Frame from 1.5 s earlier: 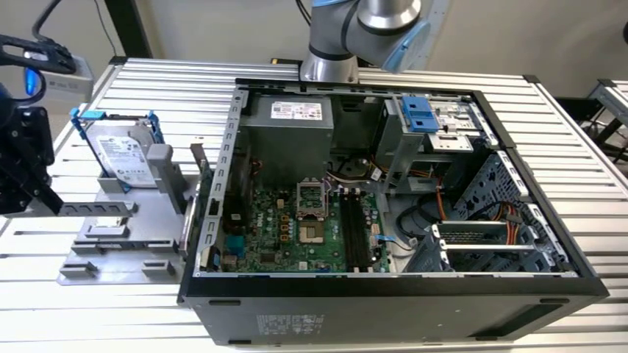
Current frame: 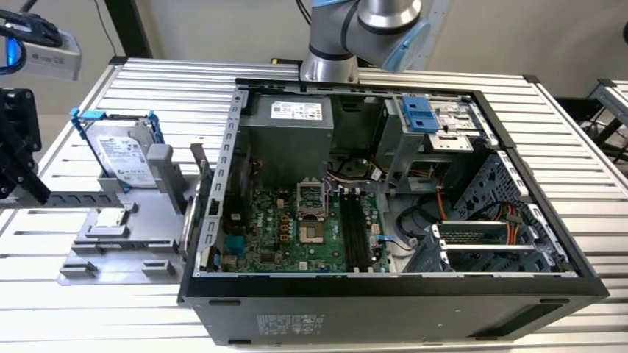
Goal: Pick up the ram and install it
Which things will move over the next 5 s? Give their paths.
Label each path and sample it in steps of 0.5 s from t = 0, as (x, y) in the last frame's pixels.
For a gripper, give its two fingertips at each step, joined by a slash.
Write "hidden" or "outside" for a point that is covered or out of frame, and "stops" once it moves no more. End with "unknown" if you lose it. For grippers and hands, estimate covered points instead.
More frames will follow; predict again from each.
RAM stick: (54, 200) (50, 196) (47, 191) (43, 187) (39, 182) (39, 182) (38, 181) (35, 178) (36, 178) (42, 178) (52, 178)
black robot gripper: (47, 197)/(51, 193) (43, 193)/(47, 189) (39, 188)/(43, 184) (35, 184)/(39, 180) (31, 179)/(35, 176) (31, 179)/(35, 176) (30, 178)/(34, 174) (28, 175)/(32, 171) (28, 175)/(32, 171) (34, 175)/(38, 171) (43, 176)/(47, 172)

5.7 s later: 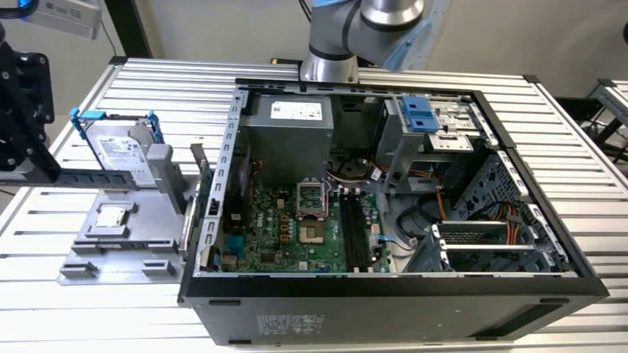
RAM stick: (67, 178) (79, 178) (89, 178) (99, 178) (111, 178) (123, 177) (135, 176) (145, 175) (154, 174) (164, 173) (176, 172)
black robot gripper: (57, 176)/(61, 172) (69, 176)/(73, 172) (80, 176)/(84, 172) (90, 176)/(94, 172) (102, 175)/(106, 171) (114, 174)/(118, 170) (126, 174)/(129, 170) (135, 173)/(139, 169) (145, 171)/(148, 168) (155, 170)/(158, 166) (166, 169)/(169, 165)

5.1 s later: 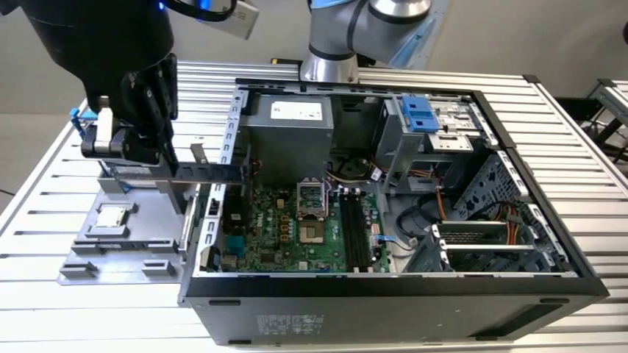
RAM stick: (179, 172) (188, 170) (197, 169) (205, 169) (215, 168) (223, 167) (231, 166) (238, 166) (246, 164) (254, 162) (265, 158)
black robot gripper: (168, 169)/(171, 165) (178, 167)/(181, 163) (187, 166)/(190, 162) (195, 166)/(198, 162) (205, 165)/(208, 161) (213, 164)/(216, 160) (221, 163)/(224, 159) (228, 162)/(230, 158) (236, 160)/(238, 156) (244, 159)/(246, 155) (256, 154)/(257, 150)

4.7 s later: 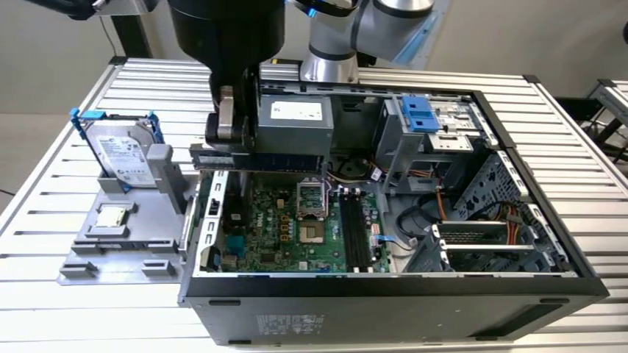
RAM stick: (257, 162) (270, 156) (282, 150) (297, 146) (312, 144) (328, 142) (343, 140) (358, 138) (371, 137) (384, 137) (389, 134)
black robot gripper: (247, 158)/(249, 154) (261, 152)/(263, 148) (275, 146)/(276, 142) (291, 142)/(292, 138) (308, 140)/(309, 136) (326, 138)/(326, 134) (343, 136)/(343, 132) (360, 134)/(359, 130) (373, 133)/(372, 130) (387, 133)/(385, 129) (392, 130)/(390, 126)

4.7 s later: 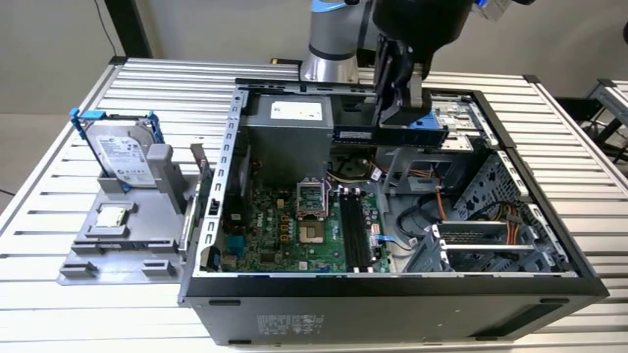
RAM stick: (390, 136) (389, 132) (388, 127) (388, 123) (387, 118) stops
black robot gripper: (392, 132)/(391, 128) (392, 128)/(390, 124) (391, 123)/(389, 120) (390, 118)/(389, 115) (390, 114)/(388, 111) stops

